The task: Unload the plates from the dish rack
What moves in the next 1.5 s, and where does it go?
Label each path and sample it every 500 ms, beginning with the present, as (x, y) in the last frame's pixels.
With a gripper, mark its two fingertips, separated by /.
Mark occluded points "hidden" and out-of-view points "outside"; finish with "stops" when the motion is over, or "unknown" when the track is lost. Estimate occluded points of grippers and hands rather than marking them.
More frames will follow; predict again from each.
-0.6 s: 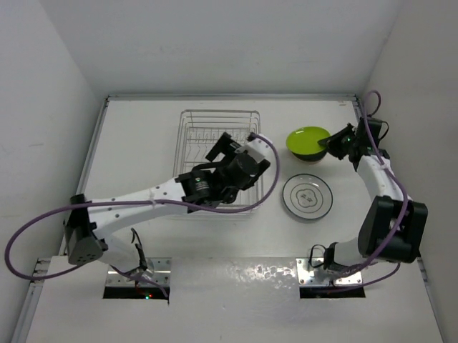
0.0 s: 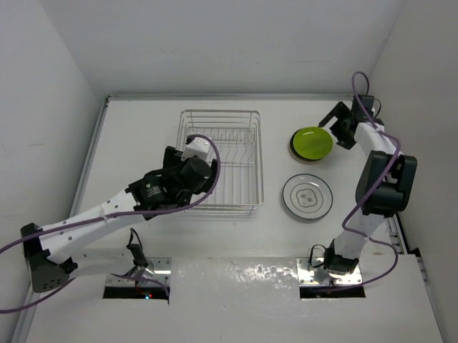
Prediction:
robot's left gripper: (178, 164)/(207, 173) (150, 147)/(179, 142) (123, 146)/(152, 137) (106, 170)/(135, 158)
robot's right gripper: (320, 127)/(337, 142) (315, 142)/(339, 152) (328, 156)/(360, 159) (344, 182)/(380, 184)

